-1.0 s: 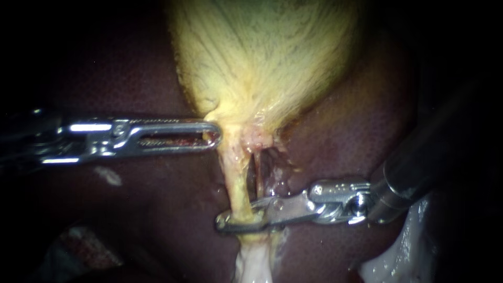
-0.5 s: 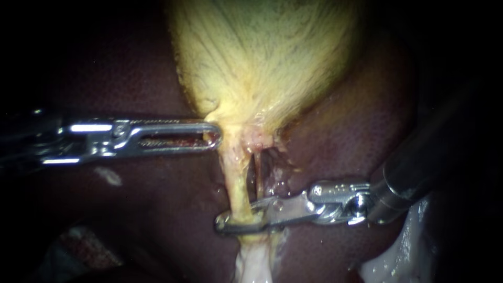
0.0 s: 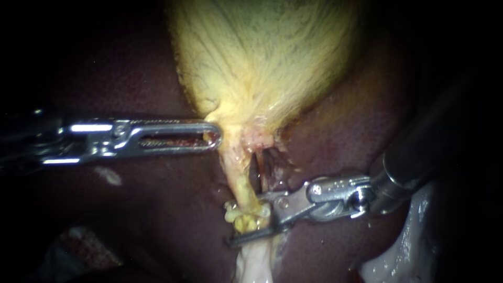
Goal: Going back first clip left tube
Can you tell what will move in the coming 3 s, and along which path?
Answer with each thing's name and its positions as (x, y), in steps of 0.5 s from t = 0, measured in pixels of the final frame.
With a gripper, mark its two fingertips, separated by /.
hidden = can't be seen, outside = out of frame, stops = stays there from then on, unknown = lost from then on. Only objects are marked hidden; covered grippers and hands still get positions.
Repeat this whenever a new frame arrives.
left gripper: (222, 135)/(219, 140) (222, 136)/(219, 141) (222, 136)/(219, 141) (221, 136)/(218, 141) (219, 134)/(216, 138) (228, 137)/(225, 141) (243, 138)/(240, 143)
right gripper: (227, 205)/(229, 241) (221, 194)/(222, 240) (220, 189)/(224, 233) (255, 180)/(255, 226) (302, 163)/(303, 215) (311, 155)/(309, 208) (315, 152)/(312, 205)

